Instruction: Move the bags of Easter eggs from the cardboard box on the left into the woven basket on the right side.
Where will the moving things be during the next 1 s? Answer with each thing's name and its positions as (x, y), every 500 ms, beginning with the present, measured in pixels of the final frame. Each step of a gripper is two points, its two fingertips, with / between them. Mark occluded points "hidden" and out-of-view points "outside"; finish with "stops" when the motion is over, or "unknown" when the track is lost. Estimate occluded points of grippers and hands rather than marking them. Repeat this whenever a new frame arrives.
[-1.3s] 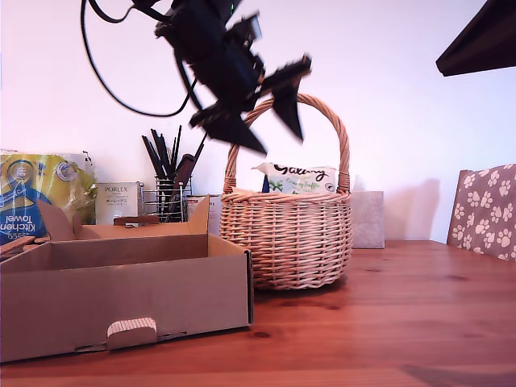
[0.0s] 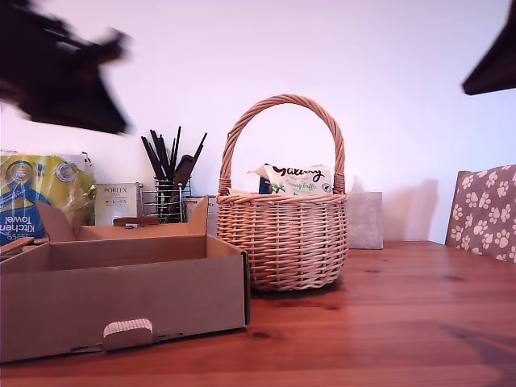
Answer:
left gripper: (118, 133)/(129, 130) (51, 101)/(59, 97) (12, 74)/(20, 69)

